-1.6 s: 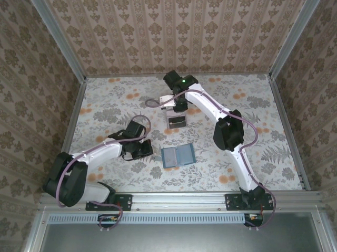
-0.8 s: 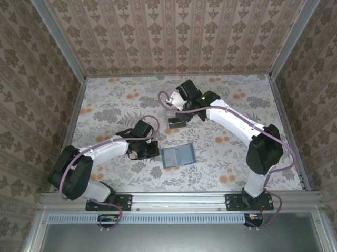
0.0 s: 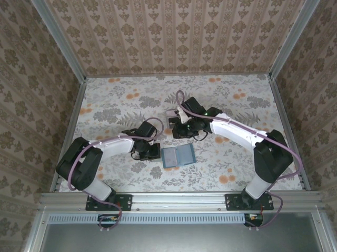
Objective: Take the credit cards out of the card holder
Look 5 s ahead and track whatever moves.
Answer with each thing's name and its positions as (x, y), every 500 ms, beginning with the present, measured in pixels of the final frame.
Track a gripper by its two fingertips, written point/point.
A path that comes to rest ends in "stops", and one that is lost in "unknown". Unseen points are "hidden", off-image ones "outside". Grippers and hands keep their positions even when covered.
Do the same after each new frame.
robot's left gripper: (158, 157)/(159, 157) (159, 158)/(159, 158) (159, 159)/(159, 158) (159, 160)/(160, 160) (159, 160)/(159, 160) (157, 160)/(158, 160) (157, 159)/(157, 159) (160, 153)/(161, 153) (167, 154)/(167, 154) (165, 156)/(165, 156) (165, 157)/(165, 156)
robot's right gripper: (174, 136)/(177, 136) (164, 155)/(167, 155) (164, 159)/(169, 159) (172, 157)/(179, 156) (178, 155)/(184, 154) (187, 154)/(188, 154) (188, 156)/(192, 155) (189, 154)/(194, 153) (179, 153)/(182, 152) (172, 153)/(174, 154) (171, 154)/(174, 154)

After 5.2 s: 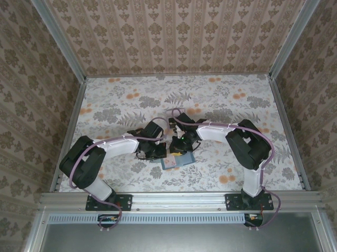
pale pink credit card: (169, 158) (173, 157) (174, 157) (174, 157) (173, 157) (172, 157) (172, 157) (172, 157) (173, 157) (176, 157) (178, 157)
robot's right gripper: (171, 154)/(174, 154) (174, 153)/(178, 154) (175, 153)/(179, 153) (176, 154)/(180, 154) (178, 153)/(182, 153) (175, 155)/(179, 155) (175, 156)/(179, 156) (175, 156)/(177, 156) (179, 154)/(179, 154) (183, 152)/(183, 152) (179, 153)/(180, 153)

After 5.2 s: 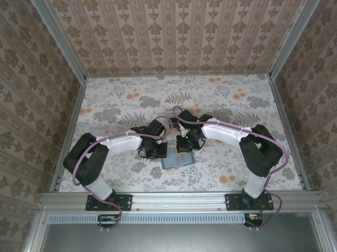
pale pink credit card: (180, 157) (183, 145) (187, 132) hidden (176, 113) stops
robot's left gripper: (164, 157)/(165, 157) (161, 150)/(162, 150) (151, 151)/(154, 150) (146, 150)/(149, 149) (144, 152)/(147, 151) (145, 152)/(148, 151) (150, 151)/(152, 150) (159, 154)/(160, 154) (158, 157)/(159, 157) stops
robot's right gripper: (179, 153)/(180, 153) (182, 141)/(182, 141) (182, 128)/(182, 128) (179, 116)/(178, 116) (177, 111)/(177, 111) (177, 110)/(176, 107) (176, 108)/(176, 105) (174, 115)/(176, 113) (172, 136)/(174, 136) (166, 157)/(168, 157) (167, 160)/(171, 160)

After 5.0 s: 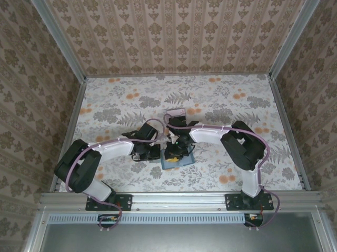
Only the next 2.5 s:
robot's left gripper: (158, 157)/(159, 157) (155, 155)/(157, 155) (128, 139)/(145, 136) (99, 125)/(118, 122) (101, 121)/(119, 120) (102, 119)/(120, 119)
robot's right gripper: (167, 160)/(171, 160) (169, 152)/(175, 152) (193, 121)/(211, 122) (222, 118)/(240, 117) (225, 118)/(243, 118) (225, 115)/(243, 115)

